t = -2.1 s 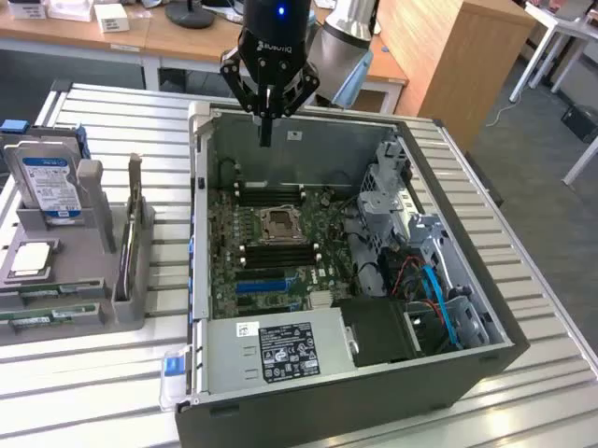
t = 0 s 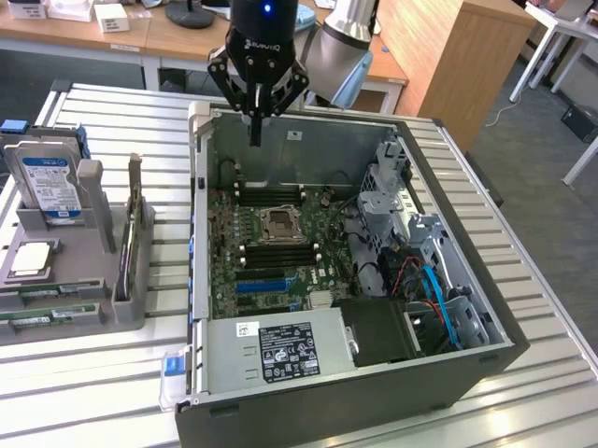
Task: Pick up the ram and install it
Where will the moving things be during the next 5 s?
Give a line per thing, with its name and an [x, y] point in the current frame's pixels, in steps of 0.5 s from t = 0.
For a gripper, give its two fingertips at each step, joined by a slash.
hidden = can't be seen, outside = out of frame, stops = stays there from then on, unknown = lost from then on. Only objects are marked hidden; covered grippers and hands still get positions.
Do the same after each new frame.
black two-finger gripper: [252, 145]/[258, 145] [242, 145]/[247, 145] [231, 144]/[237, 144] [219, 144]/[224, 144] [206, 143]/[212, 143] [193, 143]/[200, 143] [180, 142]/[186, 142] [165, 142]/[171, 142] [150, 141]/[157, 141] [138, 141]/[145, 141] [121, 140]/[128, 140]

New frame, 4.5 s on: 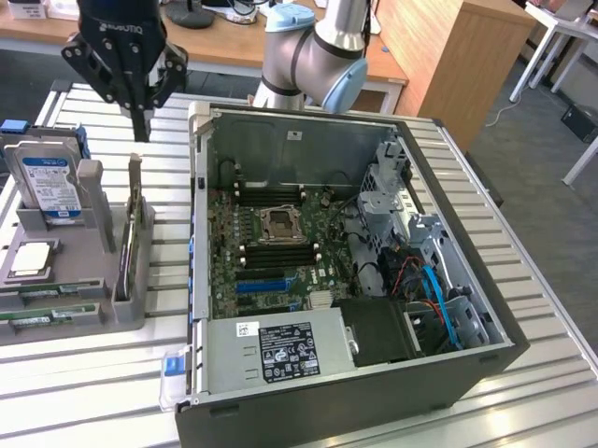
black two-finger gripper: [138, 141]/[145, 141] [121, 140]/[128, 140] [104, 140]/[112, 140] [88, 139]/[95, 139] [72, 138]/[79, 138] [62, 138]/[69, 138] [52, 138]/[60, 138] [43, 138]/[50, 138] [34, 137]/[41, 137] stops

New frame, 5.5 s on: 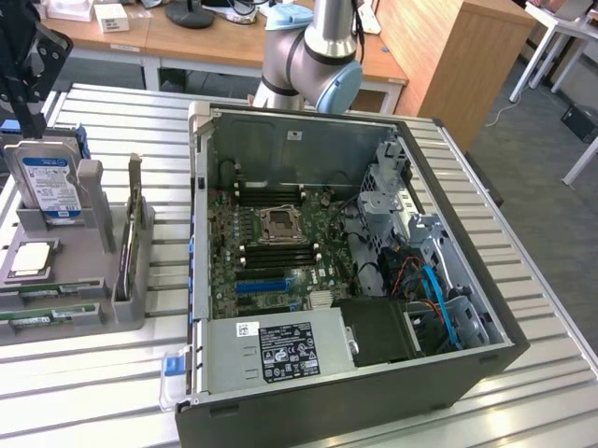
black two-finger gripper: [28, 137]/[36, 137] [25, 137]/[33, 137] [24, 138]/[31, 138] [23, 138]/[31, 138] [22, 140]/[30, 140] [21, 142]/[28, 142] [20, 144]/[27, 144] [18, 148]/[25, 148] [16, 151]/[24, 151] [15, 153]/[22, 153] [14, 156]/[21, 156]

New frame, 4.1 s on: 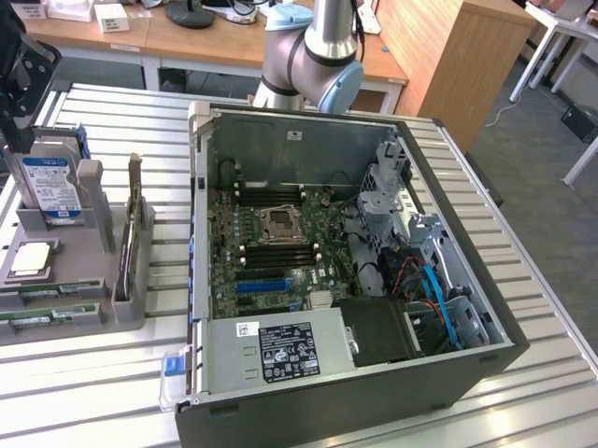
black two-finger gripper: [16, 151]/[23, 151] [15, 154]/[22, 154] [13, 156]/[21, 156] [12, 159]/[19, 159] [11, 161]/[18, 161] stops

